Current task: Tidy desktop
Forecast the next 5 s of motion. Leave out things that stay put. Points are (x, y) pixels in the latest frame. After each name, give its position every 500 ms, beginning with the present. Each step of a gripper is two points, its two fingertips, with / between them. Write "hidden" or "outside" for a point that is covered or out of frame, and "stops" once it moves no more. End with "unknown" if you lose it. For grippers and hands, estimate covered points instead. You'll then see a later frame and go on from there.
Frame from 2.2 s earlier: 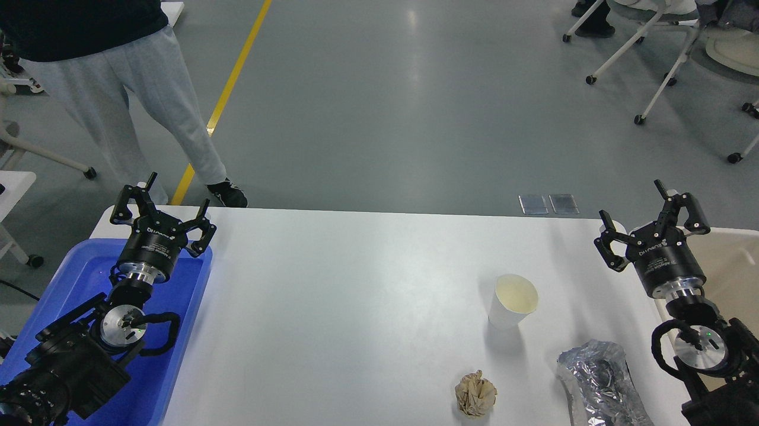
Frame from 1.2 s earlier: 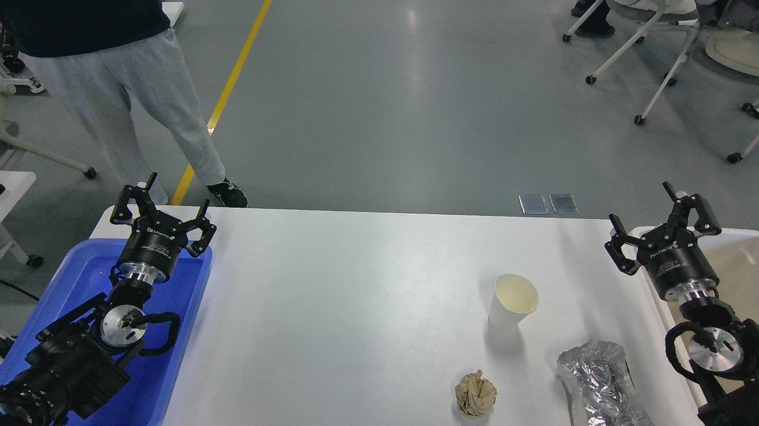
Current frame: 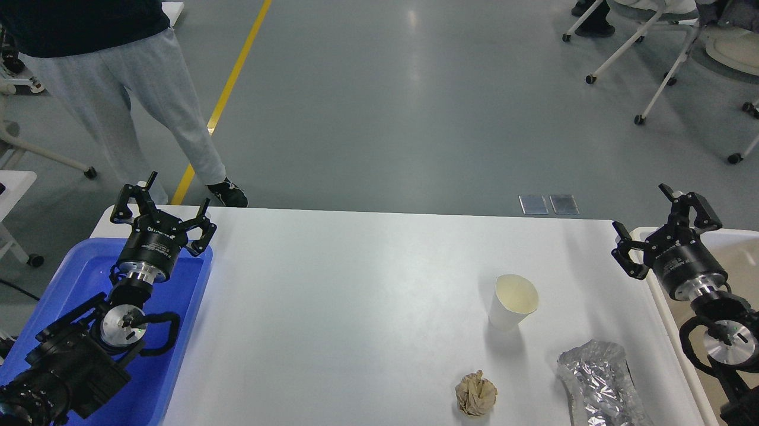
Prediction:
white paper cup: (512, 301) (512, 301) (512, 301) (512, 301) (512, 301) (512, 301) (512, 301) (528, 273) (545, 245) (567, 210) (609, 179)
robot's right gripper: (669, 184)/(625, 217) (632, 168)/(611, 213) (564, 191)/(586, 227) (520, 237)/(562, 244) (507, 271)/(549, 270) (501, 282)/(539, 282) (519, 287)/(519, 287) (522, 287)/(522, 287) (538, 252)/(538, 252) (581, 182)/(581, 182) (603, 158)/(603, 158)

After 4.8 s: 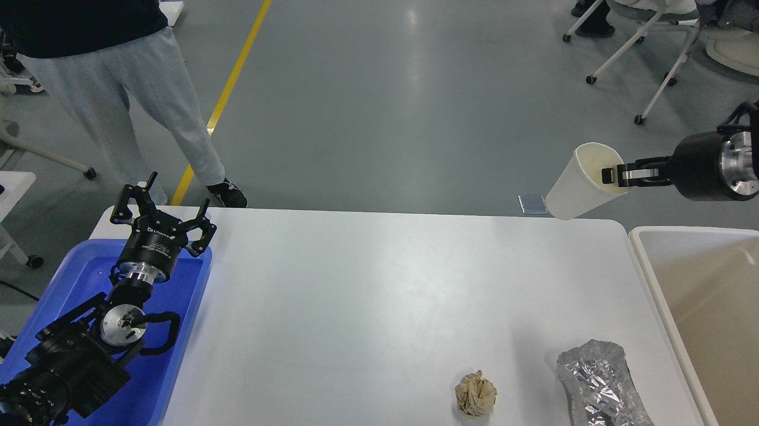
white paper cup: (586, 181) (651, 175) (709, 170) hidden hidden (756, 319) (755, 315) hidden hidden hidden hidden
robot's right gripper: (594, 162)/(594, 162) (654, 160)/(654, 160) outside outside outside outside outside outside outside outside/(739, 264) (705, 187)/(659, 220)

